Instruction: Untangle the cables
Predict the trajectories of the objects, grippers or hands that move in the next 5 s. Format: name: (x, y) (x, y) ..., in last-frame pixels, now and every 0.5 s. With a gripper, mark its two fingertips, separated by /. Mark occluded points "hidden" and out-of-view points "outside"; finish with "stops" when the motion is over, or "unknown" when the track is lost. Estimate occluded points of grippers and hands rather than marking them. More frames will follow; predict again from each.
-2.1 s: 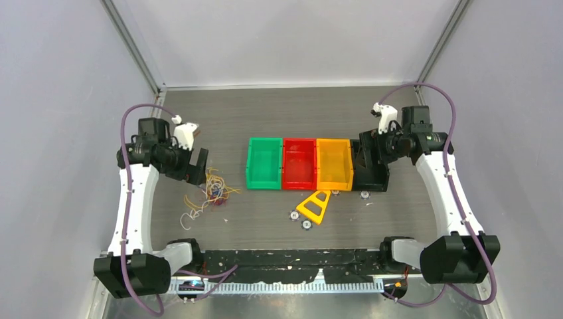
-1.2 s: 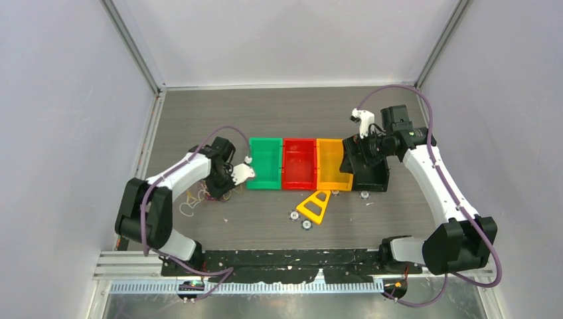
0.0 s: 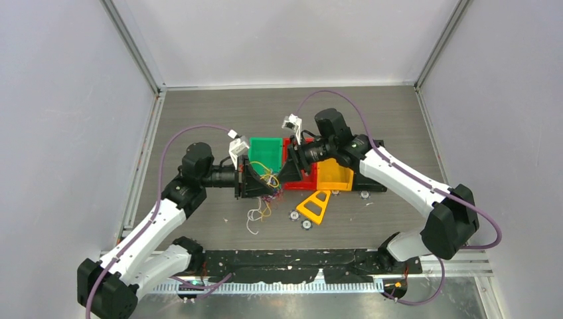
long yellow cable: (266, 188) (250, 190) (226, 197) (214, 196) (218, 197) (235, 205) (248, 219) stops
short yellow cable: (270, 182) (264, 185) (311, 198) (311, 202) (313, 203) (309, 204) (302, 204) (301, 204) (295, 210) (284, 222) (274, 188)
red cable: (276, 189) (293, 174) (321, 174) (344, 176) (343, 190) (315, 199) (297, 199) (297, 199) (294, 194) (288, 185) (259, 160)
blue cable: (275, 184) (297, 172) (320, 176) (327, 182) (324, 194) (311, 198) (297, 198) (297, 198) (292, 199) (283, 199) (290, 180)
white cable: (256, 217) (234, 221) (203, 217) (192, 214) (200, 216) (214, 220) (219, 223) stops
white cable: (269, 183) (253, 186) (234, 194) (219, 193) (221, 193) (237, 200) (249, 211) stops
blue cable: (270, 188) (251, 190) (230, 194) (218, 193) (219, 194) (235, 202) (248, 213) stops
red cable: (273, 194) (264, 186) (239, 192) (233, 191) (231, 193) (250, 201) (260, 212) stops
robot's left gripper: (274, 190)/(274, 191) (254, 200)/(254, 200) (218, 205)/(219, 206) (200, 206)/(201, 206) (219, 203)/(219, 204) (229, 186)/(234, 211) (267, 188)/(269, 217) (291, 187)/(293, 214) (299, 192)/(301, 205) (288, 186)/(288, 186) (243, 141)/(244, 142)
robot's right gripper: (276, 181)/(279, 174) (308, 160)/(308, 160) (339, 164)/(340, 163) (356, 149)/(357, 148) (327, 176)/(327, 176) (307, 171)/(307, 171) (292, 163)/(292, 162) (290, 162)/(290, 162) (289, 160)/(289, 160) (304, 177)/(305, 176) (328, 196)/(328, 195)

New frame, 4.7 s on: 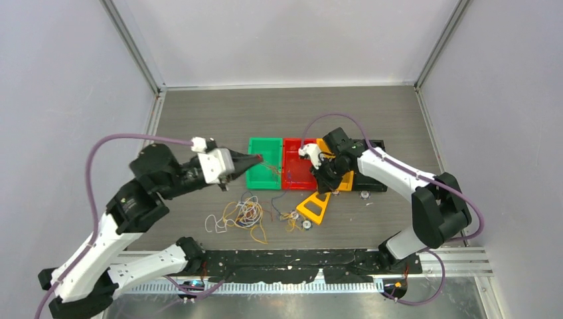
short yellow cable: (291, 220) (262, 176) (241, 169) (233, 166) (250, 199) stops
red cable: (274, 168) (243, 153) (207, 141) (183, 130) hidden hidden hidden (275, 157) (285, 162) (295, 167) (299, 168)
blue cable: (283, 197) (289, 174) (279, 174) (284, 179) (322, 211) (318, 211) (313, 211) (308, 210) (308, 210) (308, 210) (302, 210)
robot's left gripper: (265, 158)/(265, 159) (222, 125)/(222, 126) (168, 96)/(169, 97) (140, 100)/(140, 100) (148, 127)/(149, 127) (203, 127)/(203, 127) (254, 139)/(254, 139) (278, 141)/(278, 142) (299, 139)/(299, 140) (298, 158)/(301, 164) (261, 154)/(265, 174)
robot's right gripper: (320, 192)/(321, 191) (337, 202)/(337, 202) (353, 207)/(353, 207) (367, 211)/(367, 211) (384, 211)/(384, 211) (371, 195)/(372, 194) (361, 186)/(362, 185) (359, 185)/(360, 184) (358, 186)/(359, 186) (358, 187)/(358, 186) (341, 198)/(341, 197)

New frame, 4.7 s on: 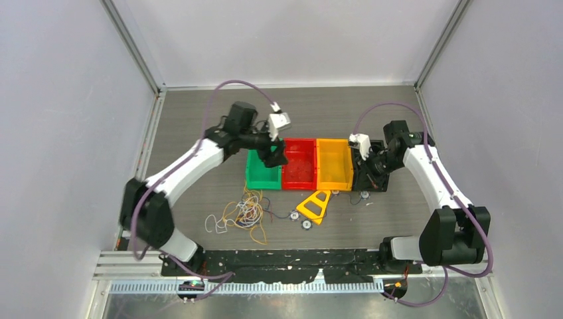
long yellow cable: (245, 219) (245, 219) (245, 219) (245, 219) (241, 223) (230, 228) stops
short yellow cable: (252, 200) (252, 200) (252, 201) (253, 202) (255, 202) (279, 198) (315, 185) (313, 181) (304, 178) (305, 169) (268, 174)
blue cable: (308, 210) (297, 211) (290, 211) (288, 211) (286, 207) (303, 186) (328, 165) (323, 162) (319, 152) (319, 136) (390, 87)
white cable: (219, 223) (219, 223) (219, 223) (219, 223) (221, 221) (223, 216) (220, 212) (218, 208) stops
white cable: (248, 211) (248, 211) (248, 211) (248, 211) (246, 214) (237, 218) stops
blue cable: (248, 210) (248, 210) (248, 210) (248, 210) (246, 212) (237, 216) (236, 214) (239, 212) stops
red cable: (259, 212) (259, 212) (259, 212) (259, 212) (257, 214) (250, 221) stops
robot's left gripper: (283, 147)/(289, 162) (251, 190)/(251, 210) (240, 195)/(239, 215) (239, 196)/(238, 216) (243, 200)/(240, 221) (226, 210)/(226, 211) (226, 206)/(225, 217) (261, 173)/(262, 205) (304, 169)/(309, 188) (312, 168)/(313, 170) (265, 175)/(266, 176)
robot's right gripper: (356, 189)/(356, 189) (323, 206)/(323, 205) (295, 213)/(296, 209) (293, 216)/(294, 210) (295, 213)/(295, 213) (316, 181)/(316, 181) (339, 159)/(339, 158) (330, 158)/(330, 157) (323, 150)/(324, 149) (328, 137)/(329, 136) (400, 81)/(401, 81)

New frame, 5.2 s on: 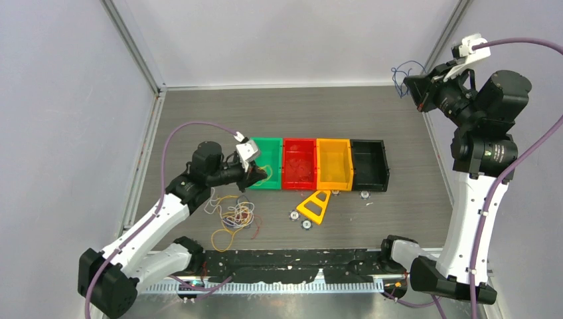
long yellow cable: (230, 225) (230, 225) (230, 225) (230, 225) (230, 225) (230, 225) (230, 225) (230, 225) (234, 225) (237, 226) (243, 221)
short yellow cable: (263, 174) (291, 173) (320, 172) (333, 171) stops
blue cable: (406, 78) (393, 113) (381, 147) (371, 164) stops
white cable: (216, 204) (216, 204) (216, 203) (216, 203) (216, 203) (216, 203) (216, 203) (216, 203) (222, 203) (229, 208) (233, 201)
white cable: (239, 214) (239, 214) (239, 214) (239, 214) (239, 214) (239, 214) (239, 214) (239, 215) (242, 218) (247, 219) (259, 219)
blue cable: (239, 211) (239, 211) (239, 211) (239, 211) (239, 211) (239, 211) (239, 211) (239, 213) (240, 217) (244, 218) (255, 219)
red cable: (251, 225) (251, 225) (251, 225) (251, 225) (251, 225) (251, 225) (251, 225) (251, 225) (251, 225) (254, 226) (264, 225)
robot's left gripper: (267, 174)/(268, 175) (332, 151)/(332, 153) (331, 144)/(346, 160) (263, 118)/(283, 136) (217, 150)/(239, 162) (204, 186)/(216, 205) (207, 187)/(213, 208) (206, 176)/(211, 200) (208, 184)/(209, 208) (221, 191)/(218, 211) (213, 193)/(213, 193)
robot's right gripper: (406, 79)/(407, 78) (393, 114)/(393, 114) (386, 146)/(386, 146) (370, 159)/(371, 159) (361, 161)/(367, 160) (354, 149)/(374, 140) (291, 187)/(300, 171) (242, 217)/(251, 197) (249, 220)/(250, 216) (253, 218)/(253, 216) (258, 215)/(259, 214)

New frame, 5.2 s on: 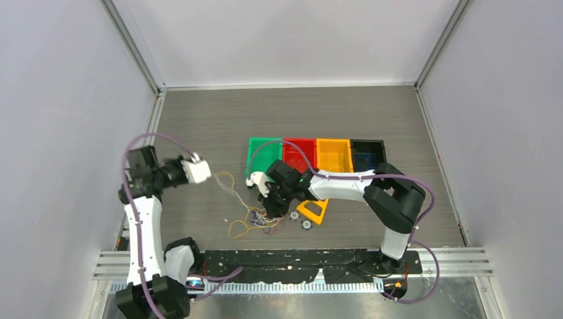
long yellow cable: (246, 218) (257, 219) (267, 221) (267, 221) (267, 221) (267, 221) (267, 221) (266, 231) (266, 213) (267, 199) (263, 195)
white cable: (233, 193) (240, 167) (247, 141) (248, 166) (261, 161) (267, 164) stops
white cable: (266, 219) (274, 218) (281, 217) (281, 217) (281, 217) (281, 217) (281, 217) (277, 220) (274, 201) (274, 189) (279, 187)
blue cable: (261, 219) (268, 219) (275, 219) (275, 219) (275, 219) (275, 219) (275, 220) (269, 221) (267, 199) (267, 185) (271, 181)
red cable: (270, 225) (276, 225) (282, 226) (282, 226) (282, 226) (282, 226) (282, 226) (280, 231) (280, 216) (279, 207) (280, 202)
robot's left gripper: (194, 164)/(195, 164) (163, 102)/(164, 103) (227, 133)/(228, 134) (247, 162)/(247, 162) (267, 156)/(267, 156) (245, 152)/(264, 160) (234, 188)/(251, 196) (226, 188)/(242, 186) (245, 189)/(253, 197) (256, 192)/(263, 206) (260, 209)/(260, 210)
robot's right gripper: (269, 217)/(270, 215) (283, 221)/(285, 213) (288, 180)/(297, 162) (316, 167)/(331, 153) (316, 168)/(332, 155) (315, 181)/(327, 167) (280, 219)/(285, 200) (272, 223)/(272, 221) (273, 189)/(273, 188) (272, 191)/(272, 190) (273, 186)/(273, 185)

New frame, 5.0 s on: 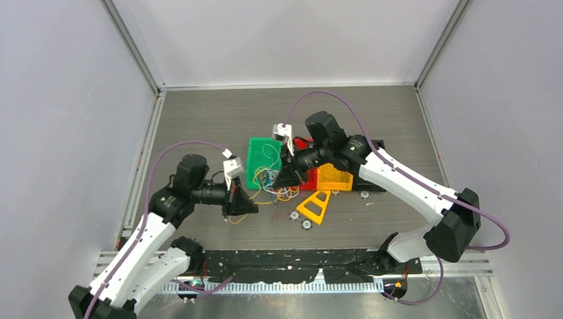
long yellow cable: (263, 195) (248, 177) (230, 154) (201, 106) (222, 135) (243, 157) (243, 152) (254, 149) (269, 155) (278, 146) (282, 138)
white cable: (279, 187) (289, 202) (295, 222) (289, 229) (287, 224) stops
blue cable: (271, 181) (282, 191) (288, 202) (276, 231) (271, 234) stops
red cable: (281, 202) (283, 203) (284, 211) (282, 233) stops
robot's left gripper: (259, 208)/(259, 208) (229, 163)/(229, 163) (203, 112)/(204, 113) (184, 83)/(184, 83) (216, 112)/(216, 112) (240, 131)/(240, 132) (247, 127)/(247, 127) (236, 134)/(236, 134) (266, 156)/(266, 157) (277, 155)/(280, 162) (244, 128)/(255, 156)
robot's right gripper: (274, 186)/(274, 185) (299, 202)/(300, 200) (300, 224)/(300, 222) (291, 225)/(292, 219) (291, 176)/(296, 150) (261, 145)/(267, 111) (234, 171)/(234, 146) (252, 137)/(252, 136) (251, 128)/(251, 127) (266, 109)/(266, 109) (289, 134)/(289, 134)

